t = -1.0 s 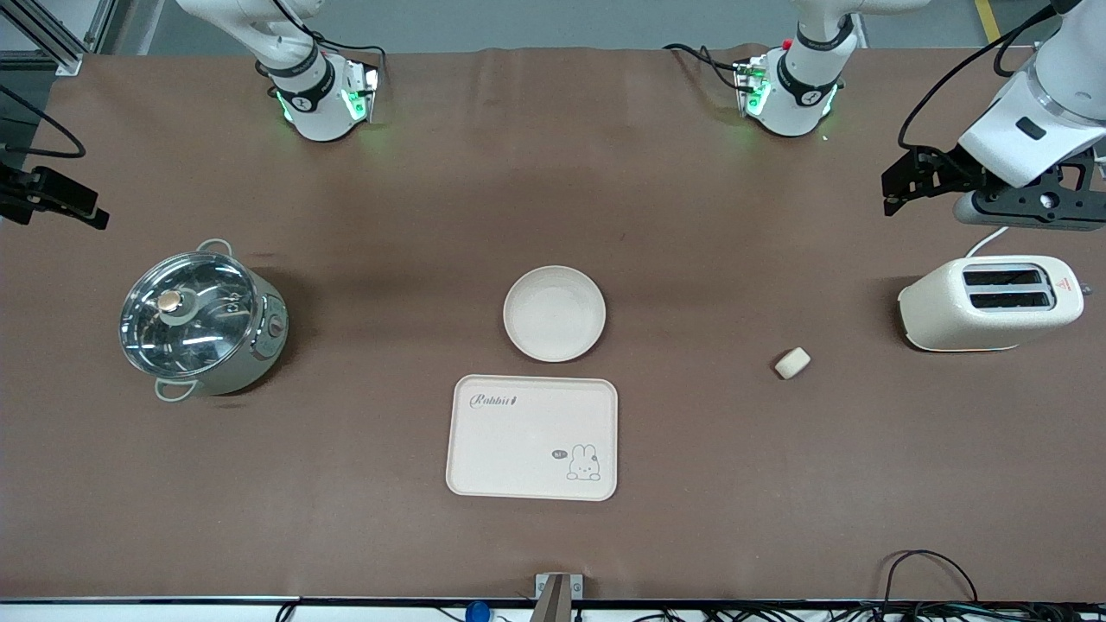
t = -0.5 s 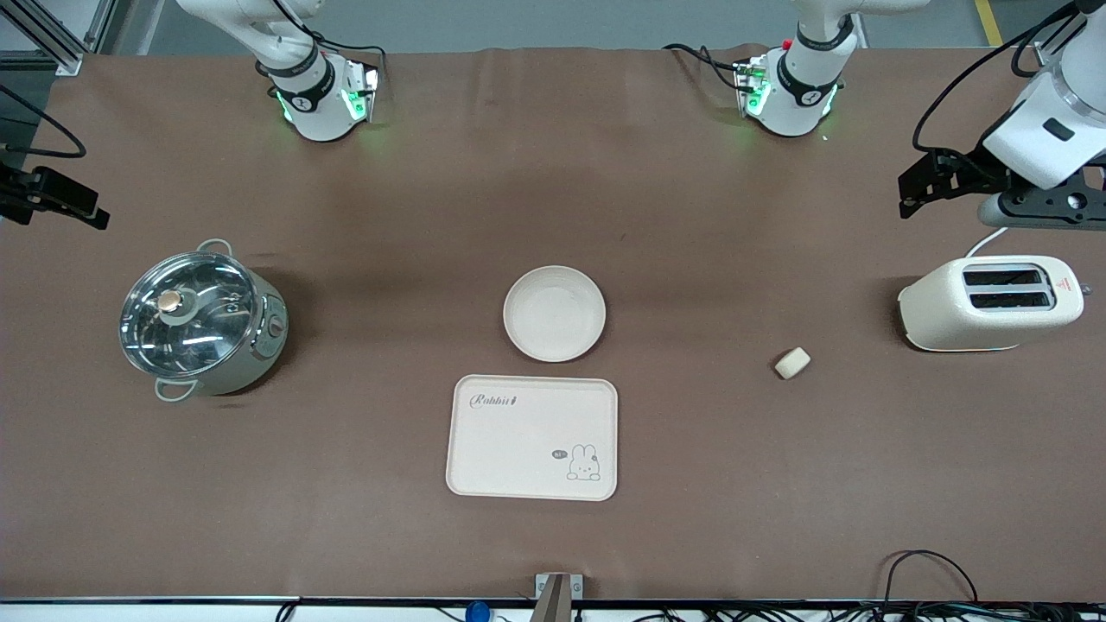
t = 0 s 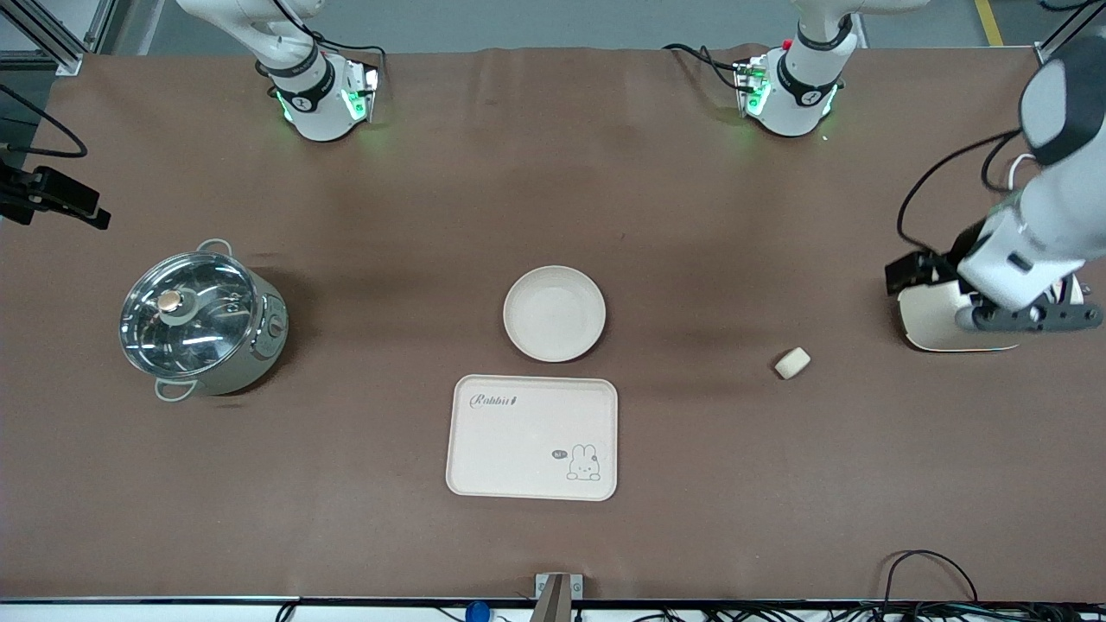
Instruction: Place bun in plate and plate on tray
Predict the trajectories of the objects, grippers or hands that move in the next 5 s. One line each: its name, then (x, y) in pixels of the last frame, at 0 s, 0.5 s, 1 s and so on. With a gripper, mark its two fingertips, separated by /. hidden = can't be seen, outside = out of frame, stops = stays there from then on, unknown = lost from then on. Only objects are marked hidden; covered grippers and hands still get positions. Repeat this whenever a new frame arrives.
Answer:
small white bun: (791, 363) (791, 363) (791, 363) (791, 363) (765, 364) (709, 359) (642, 352) (575, 344) (560, 346) (558, 352) (542, 369)
round cream plate: (555, 313) (555, 313) (555, 313) (555, 313) (555, 313) (555, 313) (555, 313) (555, 313) (556, 315) (550, 320) (530, 335)
robot's left gripper: (892, 286)/(958, 286) (843, 347)/(897, 334) (791, 373)/(836, 360) (776, 370)/(813, 360) (777, 367)/(786, 365) (653, 358)/(657, 357) (564, 337)/(572, 335) (545, 341)/(582, 329) (642, 350)/(692, 326) (809, 316)/(877, 295) (896, 267)/(972, 259)
robot's right gripper: (33, 218)/(105, 222) (41, 219)/(111, 222) (48, 220)/(117, 222) (74, 226)/(140, 224) (233, 270)/(287, 262) (379, 303)/(419, 303) (480, 308)/(514, 314) (493, 310)/(524, 317) (509, 310)/(521, 313) (507, 310)/(509, 310) (471, 328)/(472, 327)

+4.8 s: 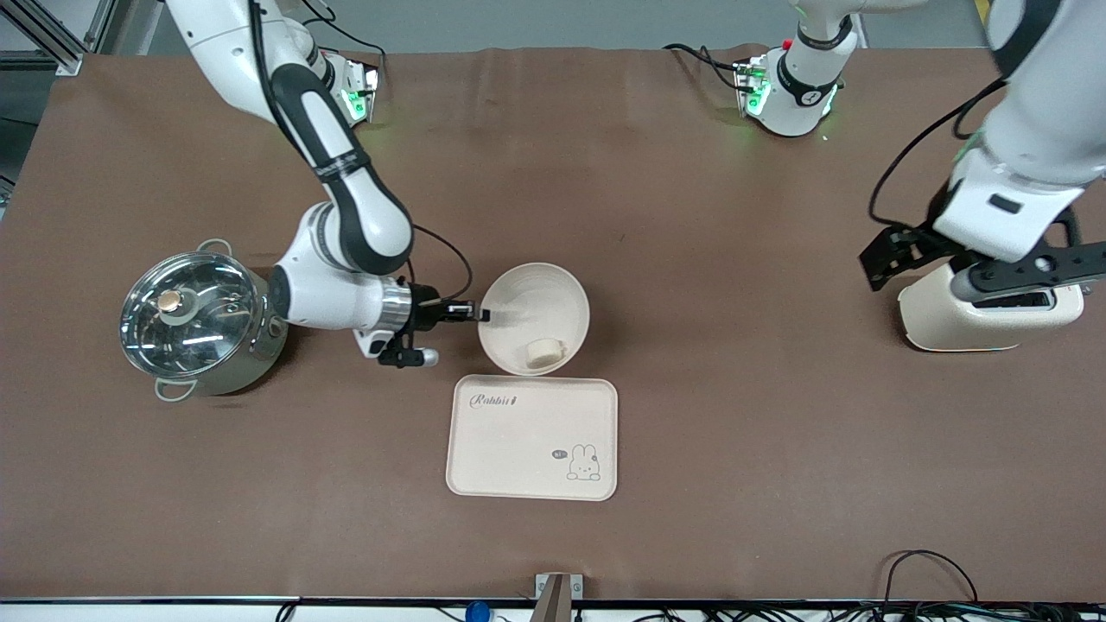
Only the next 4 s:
small white bun: (544, 352) (537, 399) (544, 435) (549, 449) (547, 455) stops
round cream plate: (534, 318) (523, 366) (530, 405) (537, 416) (535, 421) stops
robot's left gripper: (873, 285)/(947, 272) (915, 227)/(988, 223) (918, 213)/(990, 211) (914, 208)/(988, 211) stops
robot's right gripper: (487, 314)/(488, 314) (472, 370)/(474, 369) (480, 410)/(482, 409) (487, 416)/(489, 416) (484, 422)/(486, 421) (463, 413)/(487, 412) (392, 392)/(431, 392) (207, 318)/(262, 315) (42, 253)/(105, 257)

